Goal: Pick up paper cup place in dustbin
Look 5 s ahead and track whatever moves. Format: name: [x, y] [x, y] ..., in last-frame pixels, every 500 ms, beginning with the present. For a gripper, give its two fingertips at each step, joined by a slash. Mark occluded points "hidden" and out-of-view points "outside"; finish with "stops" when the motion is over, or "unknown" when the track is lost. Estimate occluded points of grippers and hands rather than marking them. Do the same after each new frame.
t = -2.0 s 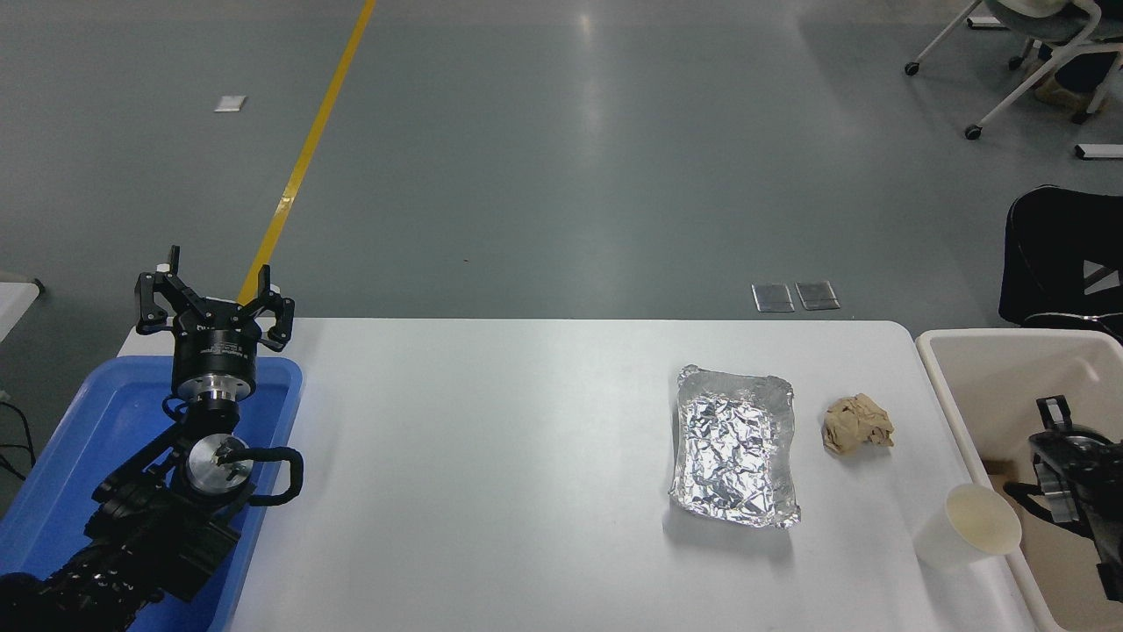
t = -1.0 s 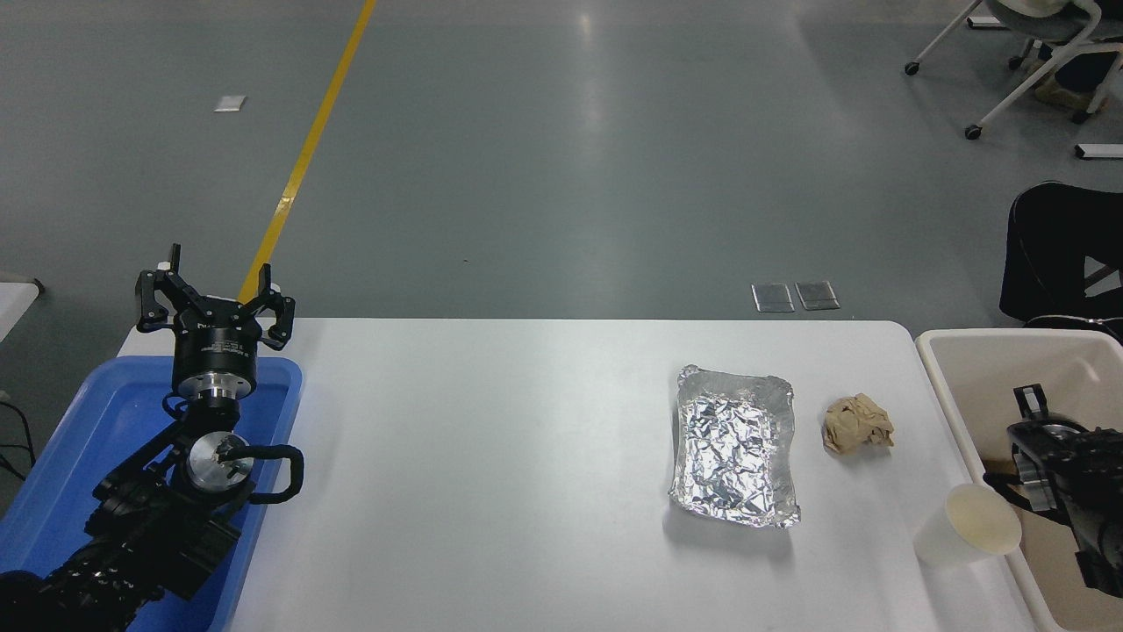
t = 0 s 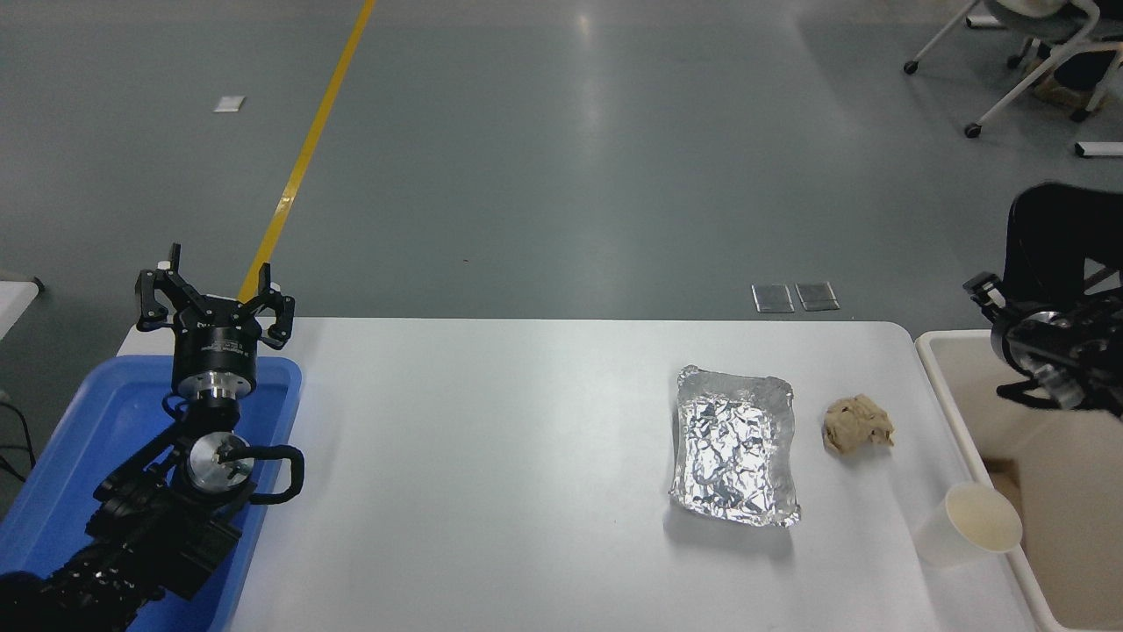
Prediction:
white paper cup: [967, 528] [967, 528] [967, 528] [967, 528] [967, 528] [967, 528] [969, 528] [975, 527] [988, 519] [1005, 499] [1018, 455]
robot's right gripper: [993, 300]/[1030, 347] [899, 266]/[965, 309] [850, 280]/[926, 326] [891, 286]/[981, 321] [943, 360]/[1038, 396] [988, 451]/[1080, 494] [1006, 511]/[1094, 560] [1003, 531]/[1080, 577] [1013, 550]/[1031, 562] [1034, 529]/[1034, 529] [1044, 478]/[1044, 478]

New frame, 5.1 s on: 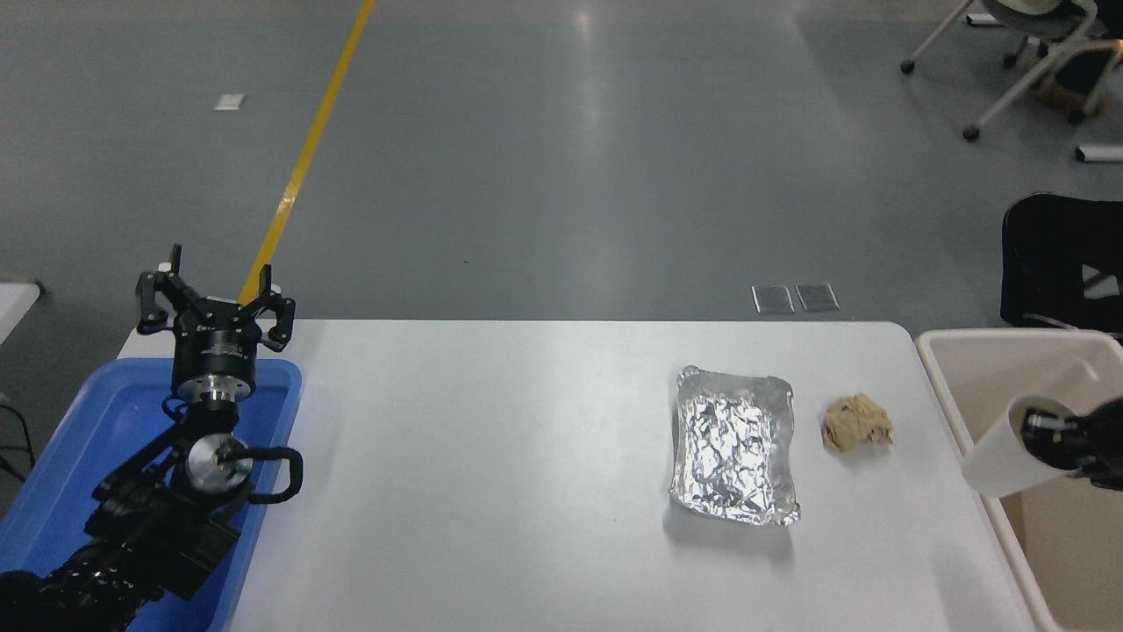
white paper cup: [1019, 448] [973, 365] [960, 319] [980, 297] [1042, 285] [1077, 352] [1076, 452] [1054, 496] hidden hidden hidden
robot's right gripper: [1044, 470]/[1044, 470] [996, 376]/[996, 376] [976, 334]/[976, 334] [1001, 320]/[1001, 320] [1076, 306]/[1076, 306] [1104, 374]/[1104, 374] [1096, 474]/[1096, 474] [1097, 514]/[1104, 525] [1077, 469]/[1114, 528] [1025, 335]/[1070, 394] [882, 254]/[946, 290]

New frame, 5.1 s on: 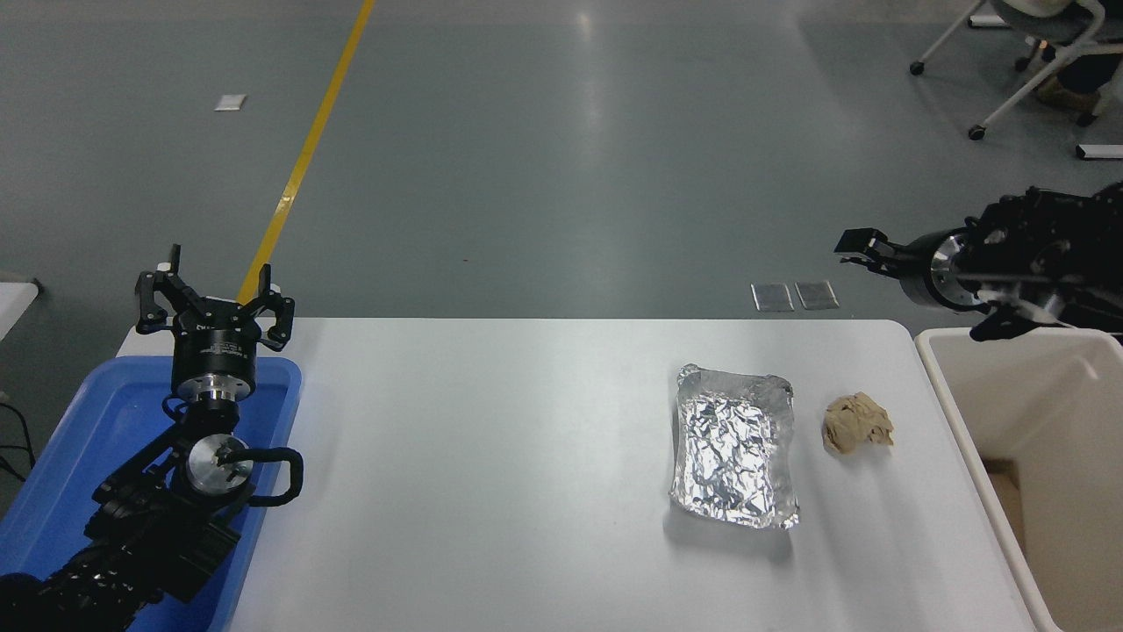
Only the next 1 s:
robot's right gripper: [857, 257]/[923, 292] [836, 301]/[913, 337] [875, 303]/[963, 342]

